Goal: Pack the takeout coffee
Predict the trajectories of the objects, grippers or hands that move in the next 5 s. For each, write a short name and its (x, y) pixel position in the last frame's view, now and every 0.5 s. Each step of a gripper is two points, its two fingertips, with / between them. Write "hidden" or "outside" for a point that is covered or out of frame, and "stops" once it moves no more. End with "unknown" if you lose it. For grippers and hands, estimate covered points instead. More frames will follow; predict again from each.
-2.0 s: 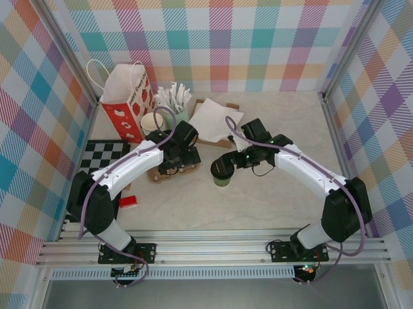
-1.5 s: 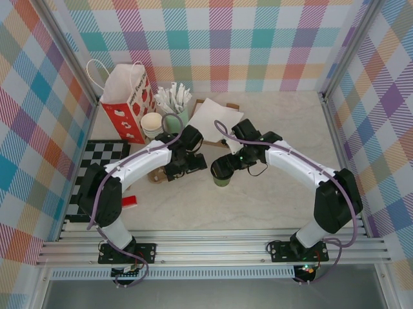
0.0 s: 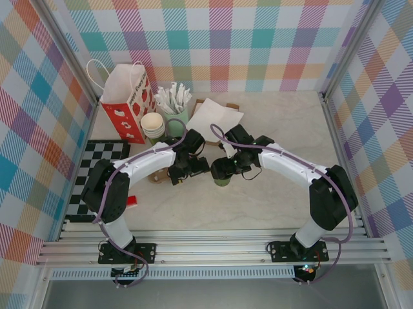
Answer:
green lidded coffee cup: (222, 173) (224, 169) (243, 160) (264, 130) (264, 121) stops
brown cardboard cup carrier: (173, 167) (173, 167) (173, 167) (173, 167) (173, 167) (173, 167) (173, 167) (173, 167) (177, 168) (197, 176) (237, 173)
robot's left gripper: (183, 181)/(204, 173) (185, 178)/(206, 170) (186, 167)/(207, 159) (168, 157)/(191, 149) (153, 158)/(175, 148) (156, 160)/(178, 151) (139, 157)/(160, 144) (137, 170)/(158, 160) (151, 180)/(155, 178) (172, 183)/(173, 183) (201, 180)/(212, 178)
robot's right gripper: (215, 175)/(232, 170) (219, 171)/(234, 167) (237, 159)/(253, 158) (259, 129)/(275, 131) (256, 118)/(273, 122) (257, 114)/(277, 118) (266, 115)/(288, 121) (272, 140)/(294, 149) (258, 139)/(277, 146) (251, 147)/(270, 154) (238, 160)/(259, 167)

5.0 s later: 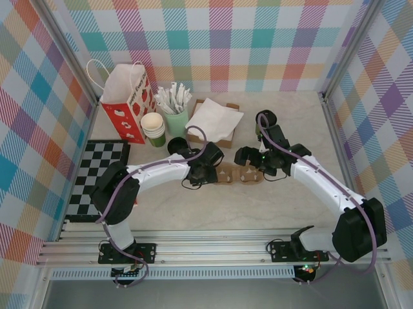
brown cardboard cup carrier: (237, 173) (237, 173) (237, 173) (237, 173) (237, 173) (237, 173) (240, 173) (247, 174) (254, 174) (268, 174) (273, 174)
red and white paper bag: (128, 104) (128, 104) (128, 104) (128, 104) (124, 97) (115, 98) (122, 114) (161, 135) (200, 157) (213, 161) (218, 163)
robot's left gripper: (201, 180)/(211, 178) (132, 149)/(152, 133) (105, 121)/(111, 98) (116, 113)/(117, 103) (111, 94)/(111, 94) (80, 78)/(80, 78) (78, 120)/(78, 120) (126, 153)/(126, 153) (172, 157)/(172, 157) (187, 153)/(192, 147) (173, 125)/(198, 133)
robot's right gripper: (238, 160)/(259, 167) (238, 167)/(260, 171) (241, 162)/(264, 167) (246, 164)/(269, 168) (248, 166)/(271, 170) (239, 170)/(261, 171) (228, 168)/(247, 168) (232, 174)/(243, 174) (247, 178)/(256, 177) (266, 176)/(275, 175) (264, 176)/(275, 175)

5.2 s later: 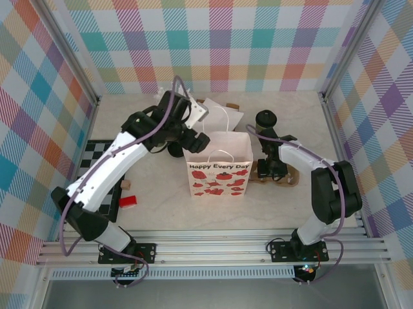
brown cardboard cup carrier: (273, 174) (272, 173) (276, 166) (280, 155) (282, 140) (274, 121) (251, 104) (226, 110) (220, 129) (222, 148) (224, 154)
red and white paper bag: (218, 163) (218, 162) (217, 161) (217, 149) (219, 154) (217, 155) (217, 155) (217, 155) (217, 154) (219, 159) (224, 161)
robot's left gripper: (185, 124)/(204, 139) (191, 125)/(201, 136) (195, 134)/(198, 138) (193, 133)/(193, 133) (192, 140)/(195, 141) (181, 130)/(197, 136) (170, 125)/(192, 124) (182, 120)/(199, 117) (192, 110)/(192, 110) (198, 110)/(198, 110) (204, 110)/(204, 110)
robot's right gripper: (263, 176)/(274, 175) (264, 177)/(272, 177) (271, 168)/(277, 168) (278, 157)/(284, 157) (278, 143)/(284, 143) (268, 124)/(274, 124) (241, 97)/(245, 97) (220, 108)/(222, 109) (220, 131)/(222, 132) (223, 151)/(225, 151) (225, 157)/(227, 157)

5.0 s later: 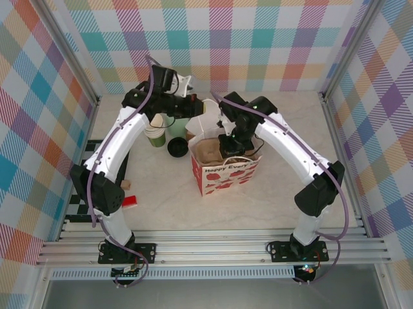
red and white paper bag: (225, 162) (223, 164) (223, 164) (223, 164) (224, 166) (225, 171) (225, 172) (225, 171) (225, 170) (225, 168) (225, 164)
robot's left gripper: (204, 110)/(204, 110) (208, 108)/(210, 108) (186, 121)/(201, 127) (213, 146)/(220, 167) (225, 156)/(226, 162) (224, 165)/(224, 165) (220, 154)/(223, 173) (166, 109)/(186, 114) (198, 109)/(211, 111) (209, 109)/(214, 109) (211, 105)/(211, 105)

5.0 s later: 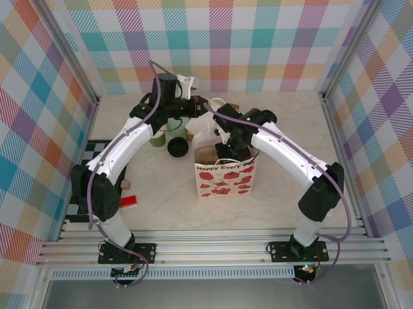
brown cardboard cup carrier: (224, 159) (223, 161) (223, 162) (224, 164) (225, 167) (226, 169) (227, 171) (226, 172) (225, 174) (223, 174) (220, 172)
robot's left gripper: (211, 105)/(211, 105) (210, 106)/(210, 106) (207, 107)/(207, 107) (207, 106)/(207, 106) (203, 107)/(203, 107) (205, 108)/(205, 108) (206, 109)/(206, 109) (207, 111)/(207, 111) (208, 112)/(208, 112) (208, 113)/(208, 113) (203, 114)/(212, 116)
robot's right gripper: (224, 162)/(225, 162) (223, 166)/(225, 165) (223, 168)/(225, 167) (224, 172)/(226, 172) (224, 179)/(226, 178) (220, 181)/(229, 177) (226, 176)/(228, 176) (230, 183)/(230, 183) (230, 183)/(231, 182) (229, 183)/(229, 183) (223, 180)/(225, 179)

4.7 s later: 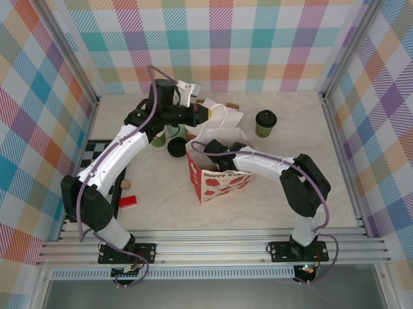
robot's left gripper: (210, 113)/(210, 113) (180, 117)/(199, 117) (169, 165)/(185, 161) (186, 161)/(198, 157) (195, 162)/(196, 162) (195, 161)/(195, 161) (194, 162)/(194, 162) (193, 161)/(193, 161) (191, 160)/(191, 160) stops
robot's right gripper: (225, 182)/(226, 182) (223, 180)/(225, 179) (219, 175)/(222, 174) (221, 176)/(225, 175) (222, 178)/(227, 176) (228, 187)/(229, 187) (228, 184)/(229, 183) (222, 190)/(224, 189) (218, 182)/(227, 179) (203, 163)/(222, 157) (218, 136)/(240, 127)

